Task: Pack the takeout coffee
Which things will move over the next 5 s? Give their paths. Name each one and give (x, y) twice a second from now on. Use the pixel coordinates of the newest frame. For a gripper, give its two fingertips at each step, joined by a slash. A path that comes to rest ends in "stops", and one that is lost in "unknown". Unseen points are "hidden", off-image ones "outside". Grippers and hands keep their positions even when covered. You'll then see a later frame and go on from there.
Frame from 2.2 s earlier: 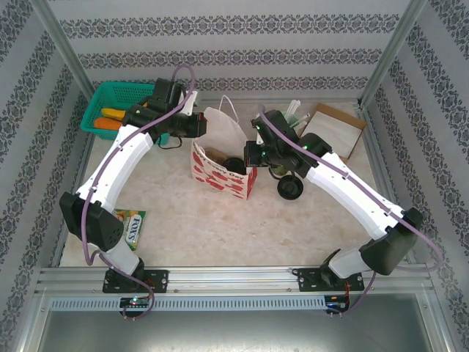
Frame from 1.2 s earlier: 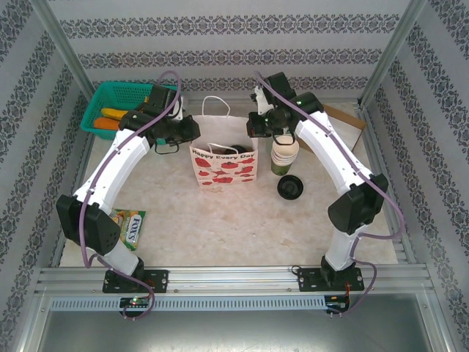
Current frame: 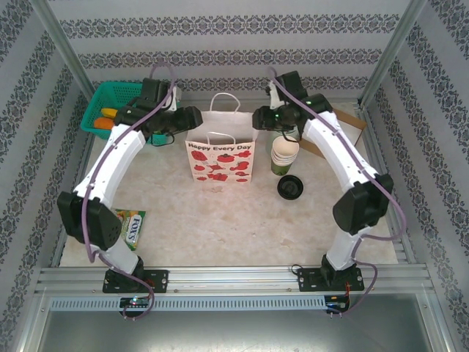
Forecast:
paper bag with red print: (221, 145) (238, 145) (239, 148) (230, 149) (221, 151) (219, 151) (219, 151) (219, 151) (219, 151) (220, 151) (224, 150)
coffee cup with black lid: hidden hidden (248, 155) (240, 157) (232, 159) (230, 160) (230, 160) (230, 160) (230, 160) (230, 160) hidden
robot's left gripper: (184, 125)/(199, 120) (161, 123)/(185, 114) (181, 125)/(203, 117) (182, 133)/(204, 124) (188, 135)/(209, 125) (178, 131)/(200, 121) (174, 131)/(197, 121) (174, 132)/(197, 121) (174, 132)/(197, 121) (184, 141)/(205, 131) (194, 140)/(212, 132)
robot's right gripper: (257, 123)/(269, 124) (289, 118)/(303, 122) (256, 121)/(266, 123) (231, 124)/(244, 128) (283, 111)/(297, 115) (284, 124)/(292, 126) (285, 125)/(291, 126) (283, 127)/(287, 127) (287, 123)/(289, 123) (293, 115)/(294, 115) (302, 103)/(303, 103)

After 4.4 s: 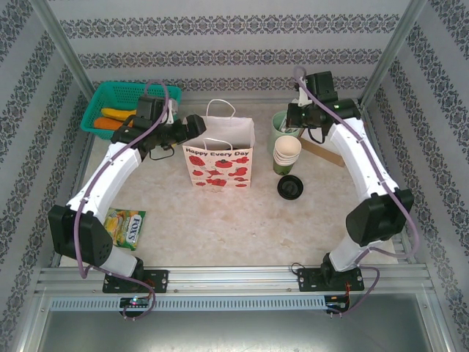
paper bag with red print: (219, 151) (224, 150) (225, 151) (225, 151) (225, 151) (225, 151) (224, 151) (227, 154) (227, 155) (232, 146) (229, 140)
white wrapped straw: (295, 125) (295, 125) (297, 124) (270, 109) (235, 122) (213, 137) hidden hidden hidden (220, 153) (223, 145)
coffee cup with black lid: (230, 160) hidden (236, 159) (236, 159) (236, 159) (236, 159) (236, 159) (238, 161) (239, 161) (243, 150) (240, 142)
robot's left gripper: (182, 137)/(203, 128) (193, 140)/(212, 132) (185, 135)/(206, 128) (152, 132)/(178, 121) (146, 141)/(171, 128) (152, 144)/(177, 131) (154, 144)/(179, 132) (154, 144)/(179, 132) (159, 144)/(183, 132) (171, 138)/(193, 128) (182, 136)/(204, 128)
robot's right gripper: (291, 117)/(292, 117) (302, 104)/(302, 104) (311, 99)/(312, 98) (288, 87)/(288, 86) (227, 105)/(228, 105) (208, 119)/(208, 119) (213, 133)/(213, 132) (225, 136)/(226, 135) (226, 139)/(231, 133) (224, 139)/(234, 128) (228, 135)/(238, 126)

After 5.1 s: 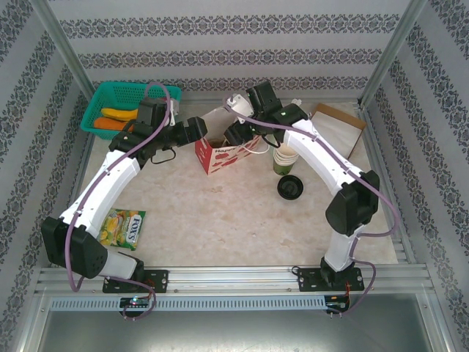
white wrapped straw: (224, 143) (224, 138) (224, 125) (224, 130) stops
cardboard napkin tray: (331, 134) (331, 134) (331, 134) (331, 134) (331, 134) (331, 135) (333, 144) (333, 161) (326, 170) (319, 174) (316, 175)
white napkin: (331, 134) (331, 134) (331, 134) (331, 134) (331, 134) (331, 134) (332, 144) (333, 161) (326, 170) (319, 174) (316, 175)
black cup lid: (290, 187) (290, 187) (290, 187) (290, 187) (290, 187) (290, 187) (290, 187) (289, 187) (284, 188) (273, 187) (271, 186)
coffee cup with black lid: (240, 140) (237, 139) (233, 138) (232, 142) (233, 147) (233, 150) hidden hidden hidden hidden hidden
robot's left gripper: (183, 136)/(204, 129) (194, 130)/(206, 126) (195, 128)/(196, 128) (197, 131)/(197, 131) (191, 133)/(192, 133) (187, 134)/(197, 132) (187, 133)/(201, 130) (184, 135)/(204, 131) stops
robot's right gripper: (228, 135)/(239, 127) (227, 131)/(238, 123) (240, 115)/(259, 107) (292, 112)/(313, 113) (328, 140)/(346, 145) (324, 151)/(339, 155) (320, 159)/(324, 160) (310, 168)/(311, 168) (296, 175)/(299, 175) (284, 179)/(288, 181) (298, 166)/(311, 172)

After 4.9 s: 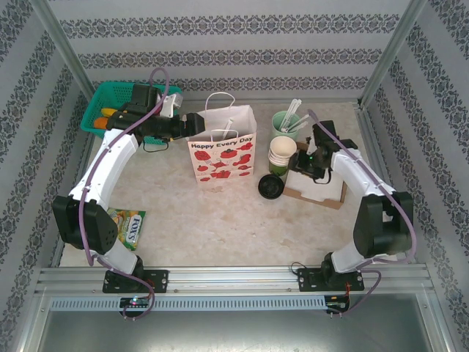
robot's right gripper: (291, 168)/(302, 173) (307, 173)/(327, 181) (308, 176)/(324, 182) (315, 176)/(320, 178) (312, 175)/(323, 178) (315, 179)/(316, 179) (317, 177)/(318, 177) (316, 176)/(317, 176) (316, 177)/(317, 177) (309, 182)/(317, 184) (315, 178)/(315, 178)

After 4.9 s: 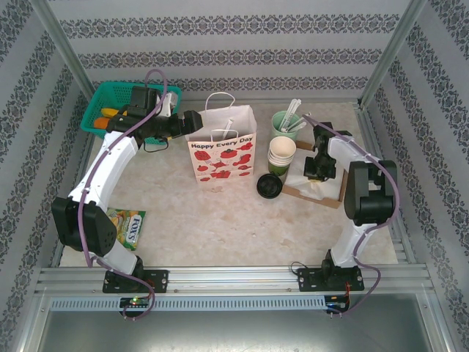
robot's right gripper: (314, 180)/(314, 180) (317, 179)/(317, 179) (314, 173)/(315, 173) (308, 177)/(319, 179) (287, 183)/(297, 177) (282, 190)/(289, 181) (284, 190)/(287, 185) (287, 184)/(287, 183) (288, 183)/(289, 183) (281, 190)/(283, 188) (283, 187)/(283, 187)

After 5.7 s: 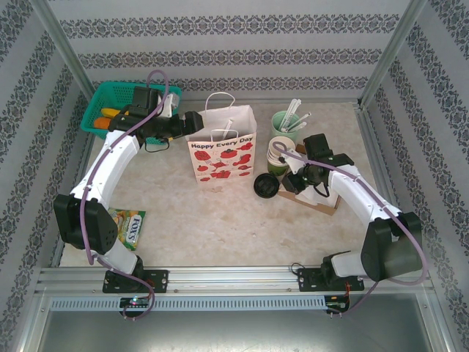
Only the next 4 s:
white napkin: (314, 178) (314, 178) (314, 178) (316, 175) (318, 171) (320, 165) (313, 146) (277, 137) (242, 128)
robot's left gripper: (181, 132)/(202, 125) (181, 132)/(202, 125) (181, 132)/(202, 125) (181, 132)/(202, 125) (181, 132)/(202, 125) (179, 127)/(200, 122) (190, 115)/(211, 125) (225, 83)/(238, 114) (241, 99)/(242, 104)
robot's right gripper: (284, 184)/(287, 182) (279, 186)/(286, 181) (279, 189)/(283, 185) (280, 190)/(284, 187) (292, 174)/(292, 174) (328, 150)/(328, 150) (317, 111)/(317, 111) (255, 95)/(255, 95) (247, 98)/(247, 98)

